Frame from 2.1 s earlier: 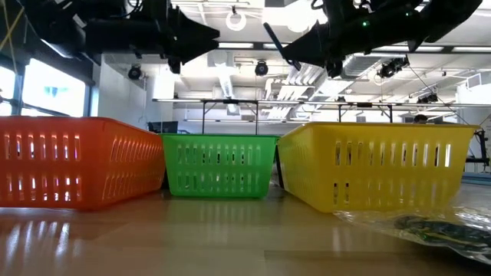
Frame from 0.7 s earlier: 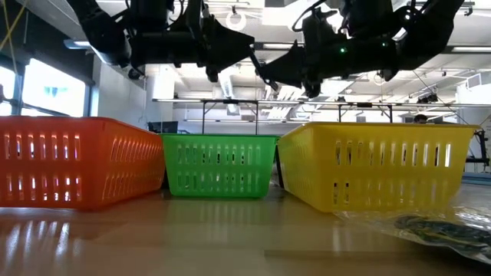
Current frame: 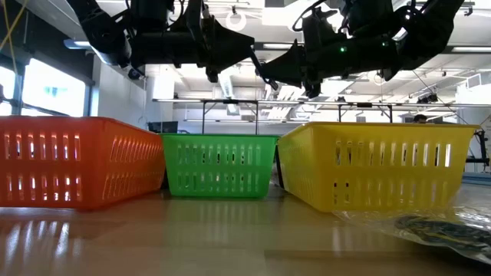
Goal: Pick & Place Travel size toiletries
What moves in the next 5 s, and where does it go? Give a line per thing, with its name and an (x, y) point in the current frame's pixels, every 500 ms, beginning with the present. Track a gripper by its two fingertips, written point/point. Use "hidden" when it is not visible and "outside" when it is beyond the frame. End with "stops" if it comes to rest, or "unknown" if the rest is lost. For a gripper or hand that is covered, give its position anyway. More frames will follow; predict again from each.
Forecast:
dark disposable razor: (262, 70) (261, 71) (261, 73) (257, 73) (243, 71) (218, 71) (164, 86) (147, 111) (155, 125) (160, 133) hidden
robot's left gripper: (255, 53)/(255, 43) (255, 50)/(255, 47) (255, 50)/(255, 48) (255, 53)/(255, 52) (253, 58)/(253, 56) (218, 52)/(217, 50) (167, 80)/(167, 77) (156, 108)/(156, 106) (159, 117)/(159, 114) (155, 124)/(155, 121) (156, 134)/(156, 131)
robot's right gripper: (260, 71)/(260, 72) (259, 70)/(260, 72) (259, 70)/(260, 72) (258, 64)/(262, 77) (283, 49)/(287, 65) (291, 54)/(296, 67) (291, 57)/(297, 69) stops

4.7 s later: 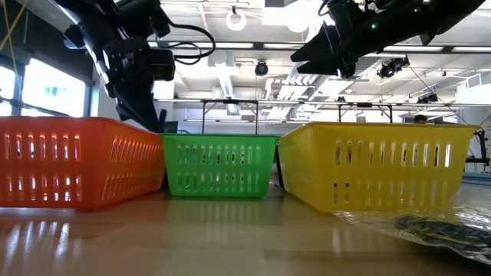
robot's left gripper: (155, 132)/(155, 129) (156, 134)/(156, 131) (182, 120)/(183, 118) (198, 96)/(199, 94) (200, 83)/(199, 80) (171, 70)/(170, 67) (150, 62)/(147, 59) (139, 72)/(136, 70) (138, 75)/(135, 73) (138, 78)/(135, 76) (137, 81)/(134, 78)
robot's right gripper: (292, 59)/(298, 70) (292, 59)/(298, 70) (292, 59)/(298, 70) (292, 59)/(298, 70) (292, 60)/(298, 71) (293, 63)/(299, 75) (295, 69)/(302, 81) (297, 73)/(307, 85) (299, 73)/(313, 86) (317, 88)/(336, 97) (324, 130)/(347, 136)

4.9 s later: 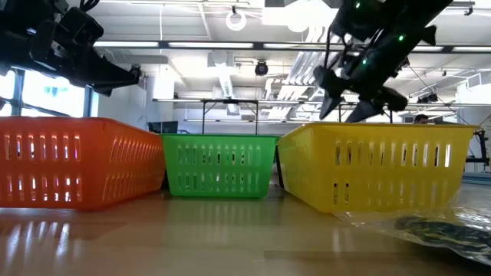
brush in clear wrapper: hidden hidden hidden hidden hidden hidden hidden hidden (336, 106) (326, 84) (327, 67)
robot's right gripper: (323, 120)/(346, 126) (331, 159)/(357, 163) (338, 174)/(365, 176) (342, 179)/(366, 180) (349, 180)/(359, 180) (353, 180)/(354, 180) (353, 172)/(354, 172) (345, 140)/(346, 141) (318, 101)/(318, 101) (310, 77)/(310, 79) (304, 64)/(305, 65)

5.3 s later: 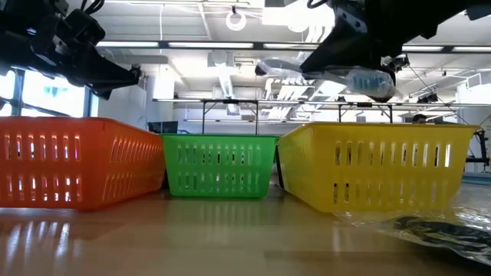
brush in clear wrapper: (330, 77) (335, 91) (334, 116) (328, 143) stops
robot's right gripper: (304, 71)/(304, 73) (302, 92)/(302, 94) (308, 96)/(310, 105) (304, 84)/(312, 112) (325, 29)/(325, 58) (463, 79)/(458, 97) outside outside outside (484, 186)/(484, 186) (482, 170)/(482, 170)

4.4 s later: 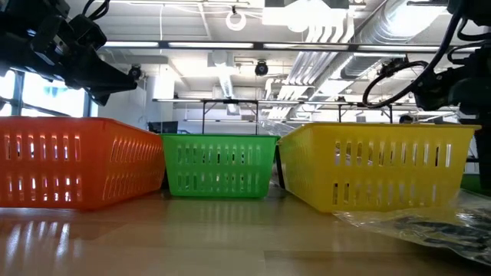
robot's right gripper: (489, 187)/(489, 187) (476, 168)/(476, 168) outside outside (479, 141)/(479, 141) (464, 142)/(467, 139) outside outside outside stops

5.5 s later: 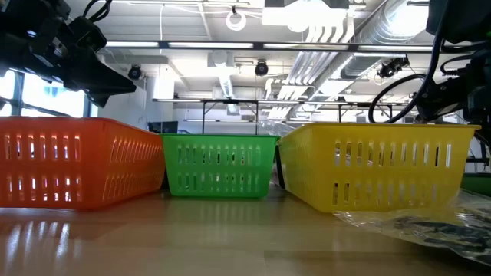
green toothbrush case: (478, 184) (478, 183) (470, 141) (381, 104) (324, 96) (301, 126) (299, 136) hidden hidden hidden hidden
robot's right gripper: outside outside (459, 141)/(460, 147) (372, 103)/(379, 110) (309, 74)/(316, 84) (295, 129)/(305, 133) (297, 140)/(307, 145) (294, 126)/(308, 134) (301, 75)/(307, 88) (327, 52)/(327, 73) (354, 83)/(354, 92)

